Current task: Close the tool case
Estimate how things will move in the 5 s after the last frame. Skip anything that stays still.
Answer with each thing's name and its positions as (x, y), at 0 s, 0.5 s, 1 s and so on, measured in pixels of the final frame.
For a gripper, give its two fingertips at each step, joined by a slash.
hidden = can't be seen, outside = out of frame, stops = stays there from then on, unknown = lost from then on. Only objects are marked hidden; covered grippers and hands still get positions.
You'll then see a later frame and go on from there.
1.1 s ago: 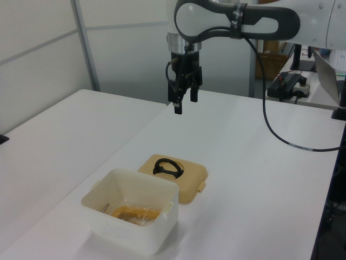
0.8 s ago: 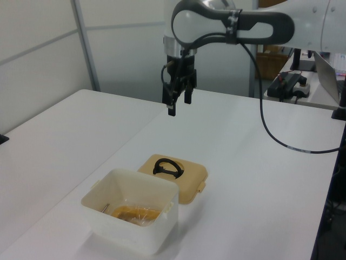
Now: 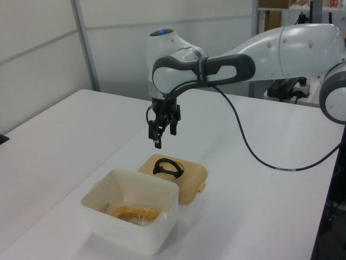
tan lid with black handle: (170, 178) (170, 178) (170, 178) (170, 178) (168, 177) (174, 159) (172, 147) (160, 158) (148, 174) (142, 184) (138, 191)
gripper: (173, 135)/(159, 147) (172, 147)/(158, 160) (173, 153)/(160, 166) (173, 161)/(164, 171) (168, 162)/(166, 163) (174, 142)/(173, 143) (173, 127)/(172, 128) (159, 139)/(157, 141) (147, 153)/(145, 155) (141, 162)/(139, 164) (136, 167)/(134, 169)

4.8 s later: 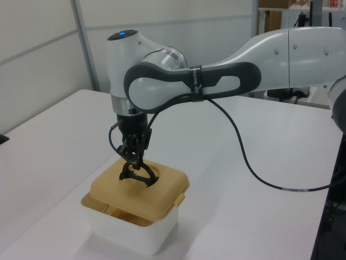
tan lid with black handle: (139, 189) (135, 192) (132, 194) stops
gripper: (139, 166)/(137, 168) (133, 169)/(131, 171) (130, 171)/(127, 173) (133, 163)/(119, 175) (149, 149)/(130, 166) (180, 108)/(165, 123) (198, 91)/(185, 104) (203, 88)/(190, 101) (206, 88)/(193, 101) (207, 88)/(194, 101) unknown

